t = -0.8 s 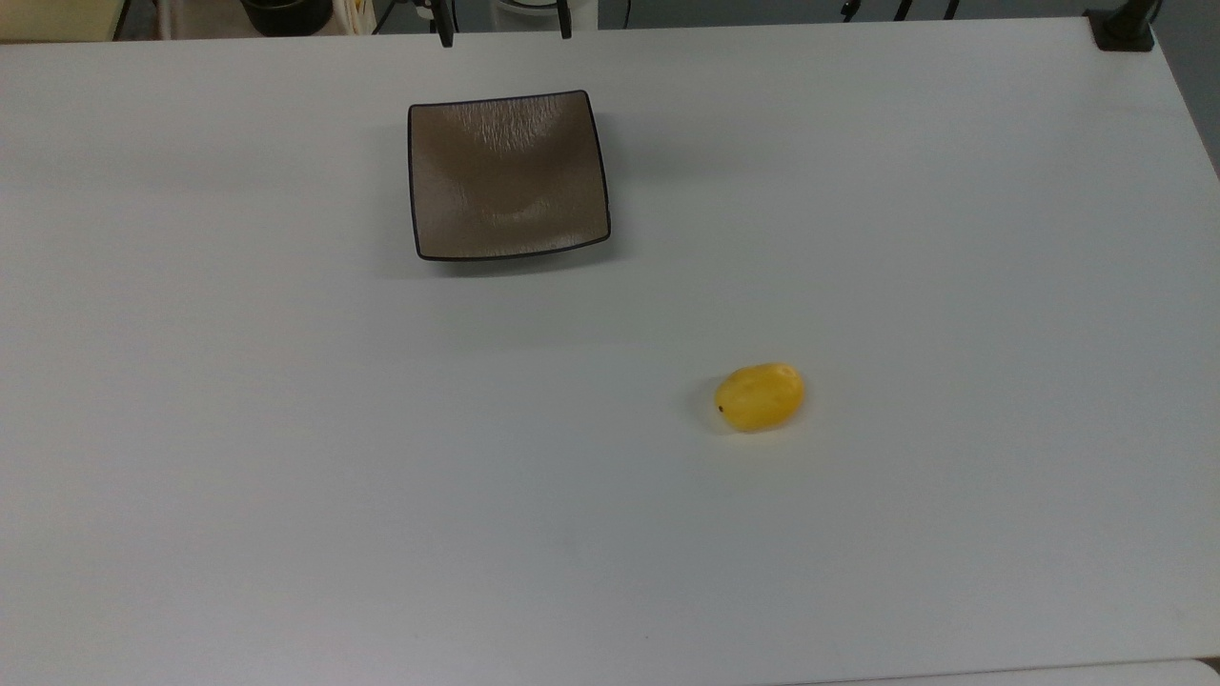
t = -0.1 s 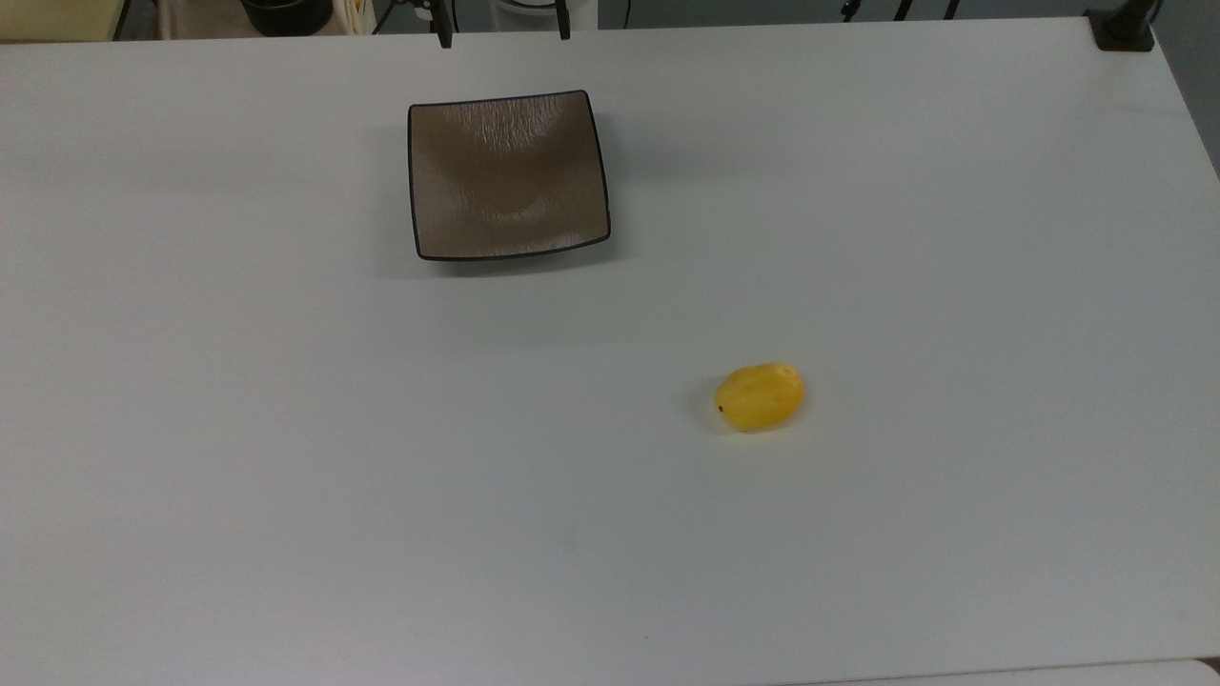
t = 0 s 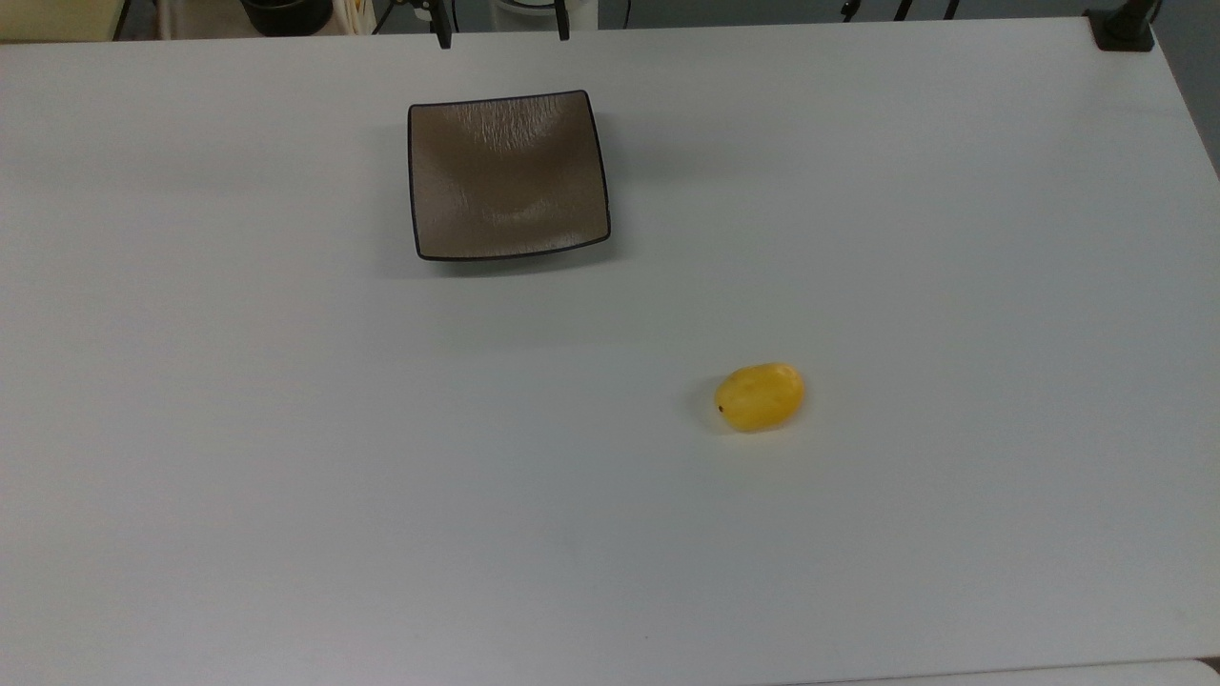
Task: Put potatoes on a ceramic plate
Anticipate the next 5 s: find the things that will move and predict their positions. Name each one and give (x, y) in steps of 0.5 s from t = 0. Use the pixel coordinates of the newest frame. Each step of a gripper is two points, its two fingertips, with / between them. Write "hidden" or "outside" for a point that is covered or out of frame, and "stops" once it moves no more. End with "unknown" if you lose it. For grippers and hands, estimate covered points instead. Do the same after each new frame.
yellow potato: (761, 396) (761, 396) (761, 396) (761, 396) (761, 396) (761, 396) (761, 396) (753, 393) (746, 393) (733, 337) (695, 210)
black two-finger gripper: (446, 50)/(564, 40) (447, 42)/(561, 50) (518, 78)/(625, 111) (589, 159)/(686, 207) (652, 247)/(732, 308) (700, 315)/(778, 372) (707, 357)/(781, 411) (711, 369)/(783, 421) (717, 377)/(772, 421) (706, 328)/(762, 367) (664, 206)/(733, 239)

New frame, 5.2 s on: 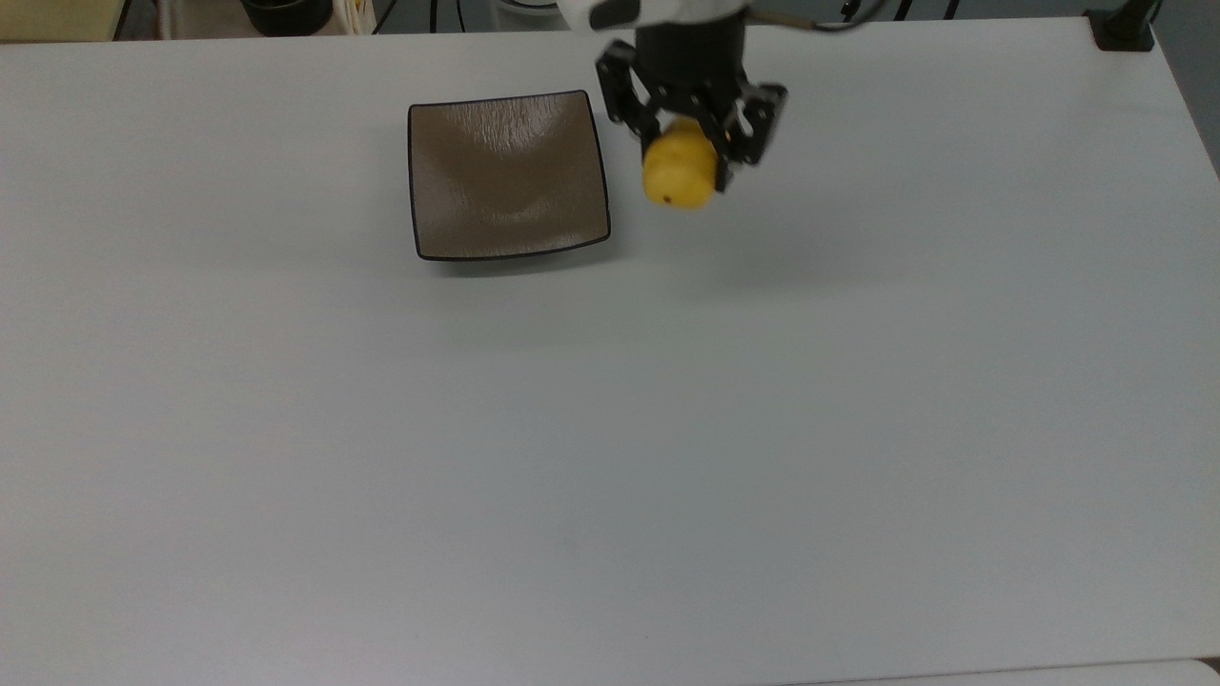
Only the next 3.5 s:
yellow potato: (681, 164) (608, 44) (569, 49) (531, 114) (511, 152) (508, 166) stops
black two-finger gripper: (648, 162)/(721, 192) (571, 54)/(651, 56) (535, 63)/(609, 57) (501, 127)/(566, 123) (475, 162)/(548, 161) (461, 170)/(549, 172) (434, 95)/(540, 103) outside

